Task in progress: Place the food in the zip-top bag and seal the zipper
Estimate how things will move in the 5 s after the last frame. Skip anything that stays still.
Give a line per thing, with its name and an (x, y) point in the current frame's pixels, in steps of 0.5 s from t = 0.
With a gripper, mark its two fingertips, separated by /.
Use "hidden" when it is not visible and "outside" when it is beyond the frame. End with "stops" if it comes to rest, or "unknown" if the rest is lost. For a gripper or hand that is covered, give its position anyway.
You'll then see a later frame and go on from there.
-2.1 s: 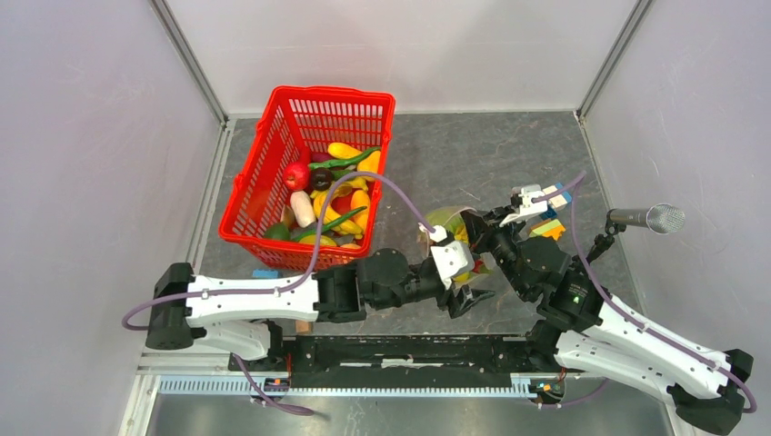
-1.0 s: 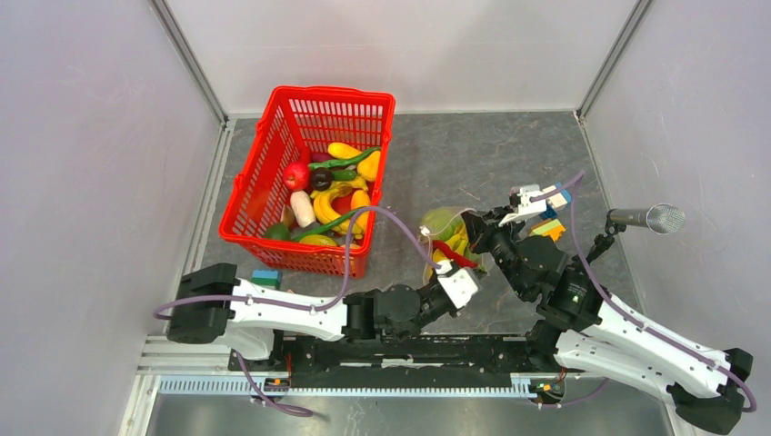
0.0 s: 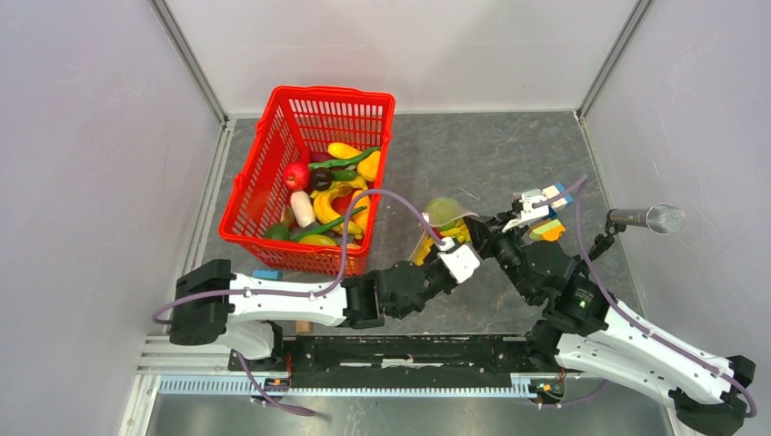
clear zip-top bag: (448, 236) (448, 234) (446, 232) (459, 240) (466, 245) stops
yellow banana bunch: (441, 241) (445, 241) (442, 239) (456, 244) (458, 250) (453, 256) stops
green cabbage: (443, 216) (437, 214) (433, 212) (449, 219) (458, 222) stops
red chili pepper: hidden (435, 242) (434, 242) (438, 240) hidden (450, 253) stops
robot's left gripper: (473, 248)/(473, 248) (480, 263)/(480, 263) (477, 269)/(477, 270) (453, 246)/(464, 267) (452, 254)/(465, 286) (420, 211)/(444, 247) (336, 176)/(372, 187) (300, 195)/(332, 187) (293, 195)/(324, 183) (303, 178)/(331, 169) (309, 184)/(328, 178)

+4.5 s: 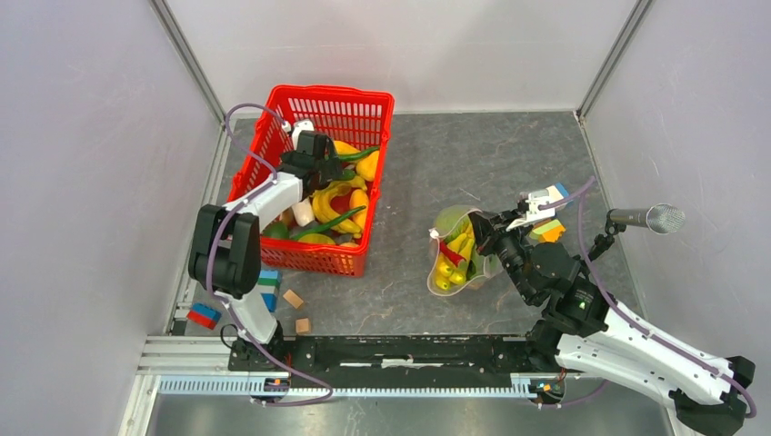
dark round plum: hidden hidden (338, 166) (420, 208) (450, 240) (454, 241) (464, 244) (473, 244) stops
robot's left gripper: (303, 179)/(332, 170) (309, 183)/(328, 177) (319, 156)/(338, 153) (424, 208)/(432, 228) (448, 232)/(458, 253) (443, 217)/(464, 248) (418, 205)/(442, 236) (411, 239)/(434, 257) (427, 265)/(449, 281) (432, 275)/(443, 283) (439, 278)/(440, 278)

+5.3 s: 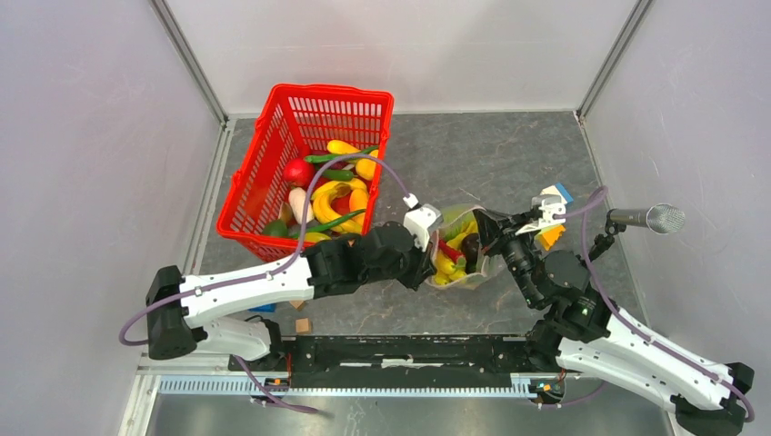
clear zip-top bag: (464, 247) (422, 215) (436, 239) (410, 267) (410, 265) (413, 262) (416, 258) stops
dark round plum: (471, 245) hidden (447, 257) (399, 292) (405, 288) (406, 284) (404, 280) (408, 280) stops
yellow banana bunch: (451, 257) (419, 216) (423, 245) (390, 265) (396, 261) (397, 257) (395, 253) (397, 255) (398, 256) (400, 260) (402, 261)
green cabbage: (458, 226) (400, 238) (452, 229) (439, 289) (442, 281) (444, 278) (446, 278) (447, 274) stops
red chili pepper: (451, 251) (431, 190) (441, 226) (410, 272) (411, 271) (411, 267) (410, 260) (412, 252) stops
robot's left gripper: (435, 267)/(435, 267) (431, 163)/(431, 163) (425, 209)/(425, 209) (423, 224)/(423, 224) (424, 230)/(424, 230) (427, 226)/(427, 226) (426, 205)/(424, 228) (384, 176)/(396, 207) (373, 219)/(387, 244) (361, 223)/(375, 248) (355, 246)/(366, 263)
robot's right gripper: (476, 207)/(476, 207) (467, 221)/(477, 209) (490, 204)/(516, 189) (464, 227)/(487, 200) (443, 274)/(454, 231) (428, 261)/(434, 239) (438, 239)/(438, 239) (445, 228)/(445, 228) stops

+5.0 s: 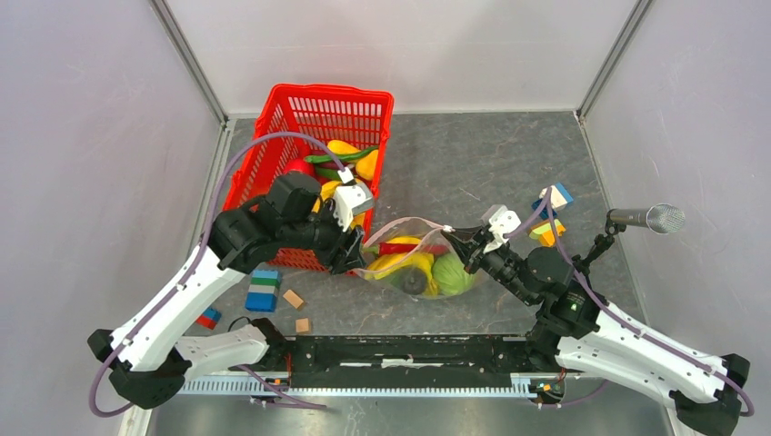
clear zip-top bag: (418, 258) (416, 261) (418, 261) (422, 261) (435, 263) (439, 262) (441, 260) (443, 257) (440, 253) (444, 250) (465, 250)
dark round plum: (413, 281) (414, 281) (416, 280) (418, 279) (449, 278) (455, 275) (452, 274) (449, 273) (437, 267) (441, 263) (467, 268)
yellow banana bunch: (402, 261) (404, 263) (407, 263) (410, 263) (436, 264) (442, 263) (441, 262) (441, 261) (430, 255) (434, 249) (459, 253)
green cabbage: (452, 273) (453, 273) (456, 272) (458, 270) (469, 269) (469, 263) (467, 260) (465, 257) (472, 262) (485, 259) (508, 257)
red chili pepper: (410, 249) (408, 249) (410, 242) (418, 241) (428, 251) (429, 252) (430, 249) (431, 246) (433, 233) (442, 225) (466, 225)
robot's left gripper: (355, 247)/(366, 263) (367, 249)/(369, 251) (372, 245)/(372, 245) (371, 232)/(371, 232) (406, 256)/(406, 256) (413, 269)/(413, 269) (417, 293)/(417, 294) (409, 281)/(420, 293) (375, 242)/(399, 266) (352, 242)/(380, 264) (371, 238)/(398, 265)
robot's right gripper: (443, 228)/(443, 228) (444, 227)/(444, 227) (446, 227)/(446, 227) (447, 227)/(447, 227) (449, 228)/(449, 228) (452, 229)/(452, 229) (451, 226)/(451, 226) (457, 221)/(457, 221) (465, 216)/(465, 216) (469, 215)/(469, 215) (505, 207)/(505, 207)

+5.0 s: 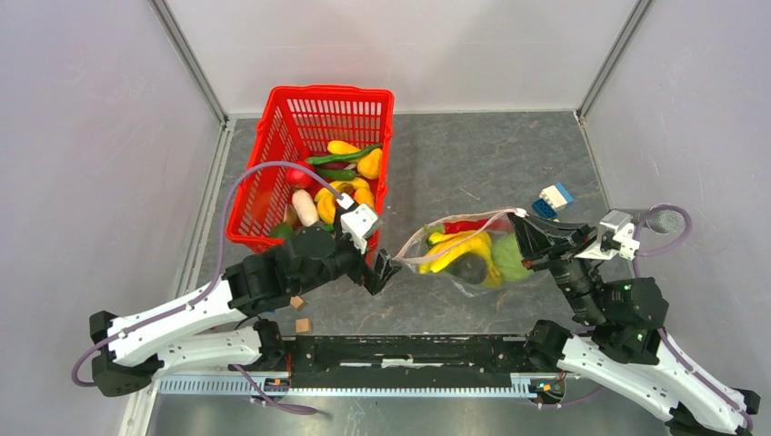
clear zip-top bag: (467, 251) (470, 252) (471, 254) (460, 250) (443, 238) (463, 219) (455, 224) (455, 224) (453, 229) (454, 238) (455, 242)
dark round plum: (470, 269) (472, 273) (476, 275) (451, 269) (429, 253) (445, 225) (433, 221) (434, 223) (432, 232) (434, 241) (435, 246)
yellow banana bunch: (461, 253) (454, 259) (462, 260) (443, 252) (430, 238) (449, 213) (444, 211) (444, 213) (439, 221) (441, 228) (441, 234)
green cabbage: (511, 257) (504, 253) (509, 256) (486, 261) (456, 267) (480, 243) (463, 256) (465, 253) (467, 258) (471, 267) (473, 271)
red chili pepper: (469, 225) (466, 230) (466, 234) (455, 228) (452, 218) (475, 200) (465, 200) (461, 199) (449, 199) (448, 205) (446, 208)
robot's left gripper: (375, 238)/(401, 265) (405, 250)/(418, 281) (411, 255)/(422, 286) (415, 260)/(415, 260) (426, 209)/(426, 209) (411, 175)/(411, 175) (415, 166)/(415, 166) (416, 178)/(416, 178) (402, 164)/(420, 177) (413, 167)/(428, 175) (402, 182)/(421, 188)
robot's right gripper: (508, 207)/(508, 207) (506, 209)/(506, 209) (504, 208)/(504, 208) (500, 209)/(500, 209) (495, 217)/(495, 217) (517, 194)/(517, 194) (483, 206)/(483, 206) (491, 211)/(491, 211) (477, 213)/(477, 213) (470, 216)/(470, 216) (470, 216)/(470, 216)

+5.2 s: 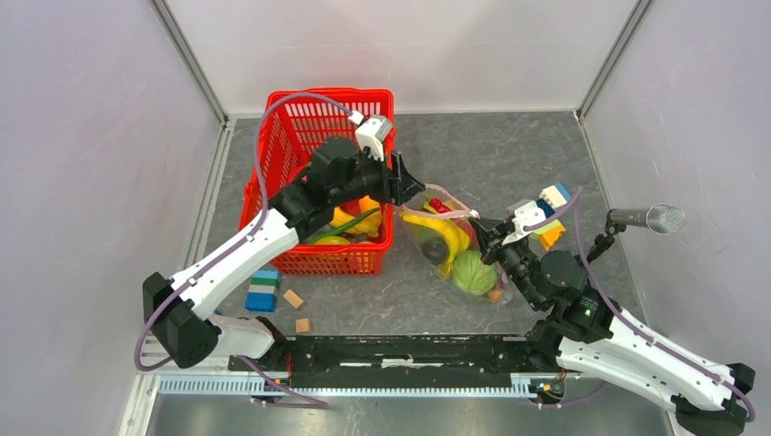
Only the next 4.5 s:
clear zip-top bag: (455, 243) (458, 246) (460, 248) (461, 250) (474, 262) (482, 265) (486, 262) (494, 265) (492, 269) (478, 269)
dark round plum: (435, 248) (437, 251) (439, 254) (441, 258) (449, 263) (462, 270) (479, 275) (485, 276) (481, 281) (477, 290)
yellow banana bunch: (441, 237) (443, 239) (446, 241) (448, 244) (461, 254) (469, 258) (477, 263) (487, 267) (484, 273) (471, 279)
green cabbage: (475, 272) (477, 274) (480, 277) (482, 280) (484, 293) (500, 294) (518, 288) (523, 292) (520, 292) (516, 285)
red chili pepper: (445, 210) (449, 212) (452, 216) (454, 218) (471, 235) (484, 241) hidden hidden hidden (494, 253)
robot's left gripper: (406, 181)/(424, 187) (418, 195)/(435, 201) (428, 198)/(441, 201) (440, 201)/(440, 201) (462, 213)/(462, 213) (475, 230)/(475, 230) (487, 240)/(487, 240) (494, 240)/(494, 240) (496, 240)/(497, 240) (474, 243)/(489, 256)
robot's right gripper: (470, 216)/(470, 216) (474, 217)/(474, 217) (474, 219)/(474, 219) (472, 220)/(472, 220) (471, 222)/(471, 222) (481, 222)/(481, 222) (489, 221)/(489, 221) (489, 223)/(489, 223) (485, 223)/(485, 223) (493, 220)/(493, 220)

